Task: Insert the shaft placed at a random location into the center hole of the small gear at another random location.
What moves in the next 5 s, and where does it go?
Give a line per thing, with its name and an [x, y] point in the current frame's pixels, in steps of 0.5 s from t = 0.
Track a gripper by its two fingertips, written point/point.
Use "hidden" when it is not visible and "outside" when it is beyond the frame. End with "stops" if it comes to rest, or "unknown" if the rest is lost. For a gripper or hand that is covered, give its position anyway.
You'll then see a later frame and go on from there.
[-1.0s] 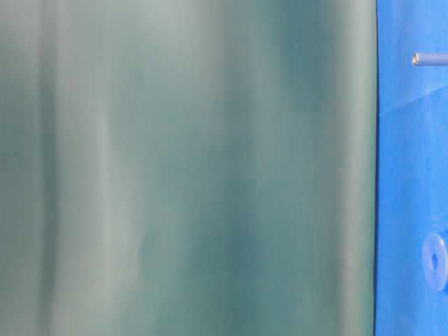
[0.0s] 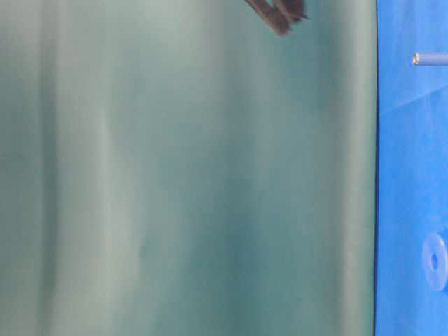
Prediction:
light blue cylindrical shaft: [441, 60] [441, 60] [441, 60] [438, 60] [415, 63] [380, 90] [376, 164] [373, 238] [374, 269] [405, 266] [382, 267]
black robot gripper: [301, 18]/[285, 32] [396, 59]/[369, 61] [428, 64]/[403, 62] [423, 66]/[419, 62] [398, 69]/[394, 65] [361, 96]/[358, 91] [357, 170]/[354, 163] [353, 243]/[351, 236] [355, 275]/[353, 267] [385, 274]/[382, 266] [362, 273]/[359, 265]

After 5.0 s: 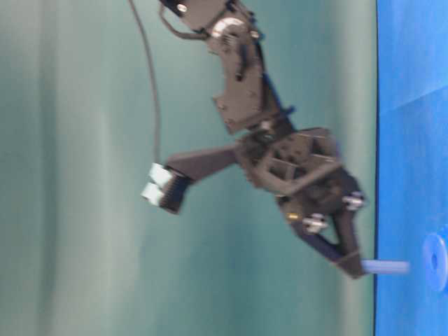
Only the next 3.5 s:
light blue cylindrical shaft: [380, 267] [368, 263] [412, 261] [411, 263] [392, 265] [386, 265] [431, 262] [445, 262]
black robot gripper: [360, 273]/[357, 265] [349, 270]/[346, 262] [393, 270]/[391, 261] [392, 271]/[389, 262] [373, 272]/[370, 264] [368, 273]/[365, 265] [414, 270]/[411, 262] [428, 271]/[425, 262]

